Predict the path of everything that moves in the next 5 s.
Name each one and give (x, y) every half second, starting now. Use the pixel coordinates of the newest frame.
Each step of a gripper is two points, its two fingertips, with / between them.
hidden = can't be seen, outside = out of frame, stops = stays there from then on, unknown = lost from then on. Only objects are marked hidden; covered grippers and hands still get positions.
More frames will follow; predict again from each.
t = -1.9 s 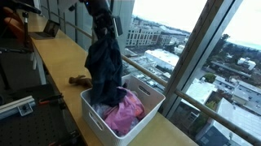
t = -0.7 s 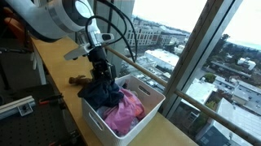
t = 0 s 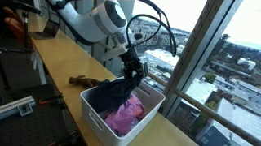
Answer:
dark blue garment: (114, 94) (116, 99) (117, 103) (118, 106) stops
gripper: (141, 84)/(141, 84) (141, 89)/(134, 89) (136, 74)/(123, 77) (117, 65)/(105, 68) (104, 71)/(92, 73) (99, 79)/(88, 79) (95, 83)/(85, 81) (94, 79)/(84, 76) (94, 73)/(84, 71) (92, 70)/(82, 68) (89, 79)/(79, 77)

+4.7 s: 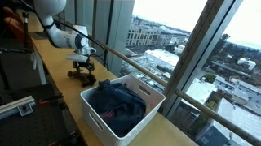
brown plush toy: (83, 78) (83, 79) (86, 80) (96, 74) (105, 68) (113, 74) (119, 89) (122, 98) (122, 100) stops
gripper: (90, 75)/(80, 73) (88, 82)/(79, 80) (88, 83)/(85, 82) (91, 79)/(91, 79) (105, 71)/(105, 71) (119, 67)/(119, 67) (120, 87)/(120, 87) (121, 102)/(121, 102) (123, 101)/(117, 99) (119, 69)/(106, 70) (97, 61)/(84, 64)

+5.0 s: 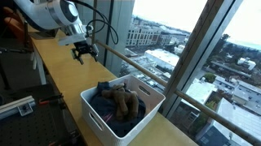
small white cloth: hidden hidden hidden hidden hidden hidden (104, 74) (118, 68) (126, 86) (130, 89) (131, 90)
gripper: (97, 61)/(84, 64) (97, 75)/(84, 78) (104, 91)/(91, 93) (102, 100)/(89, 103) (98, 103)/(90, 106) (94, 101)/(92, 101) (103, 76)/(102, 76) (118, 70)/(116, 70) (123, 80)/(118, 81) (104, 71)/(92, 75) (98, 68)/(85, 73)

